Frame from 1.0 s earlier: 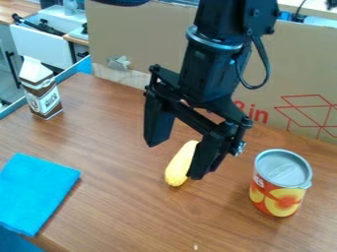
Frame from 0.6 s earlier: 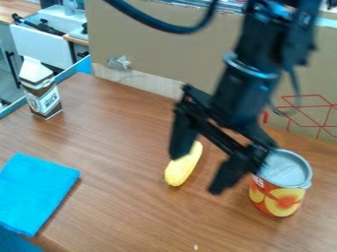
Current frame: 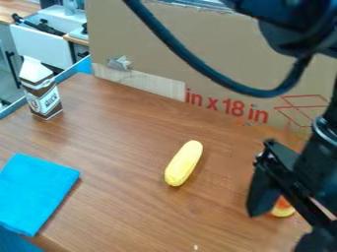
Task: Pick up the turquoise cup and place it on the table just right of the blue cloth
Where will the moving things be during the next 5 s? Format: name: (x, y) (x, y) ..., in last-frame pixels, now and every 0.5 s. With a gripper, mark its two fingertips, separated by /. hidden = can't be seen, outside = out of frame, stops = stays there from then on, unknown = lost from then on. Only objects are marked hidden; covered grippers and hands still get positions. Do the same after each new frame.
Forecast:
black robot gripper: (257, 213)/(298, 250) (269, 248)/(312, 250) outside outside outside outside outside outside outside outside (41, 211)/(52, 215)

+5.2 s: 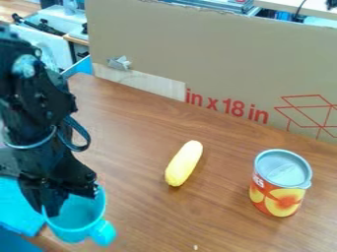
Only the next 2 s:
turquoise cup: (78, 215) (86, 212) (97, 207) (103, 204) (103, 204)
black robot gripper: (41, 211)/(52, 215) (53, 212)/(63, 215) (66, 210)/(76, 212) (57, 187)/(83, 191) (21, 150)/(60, 160)

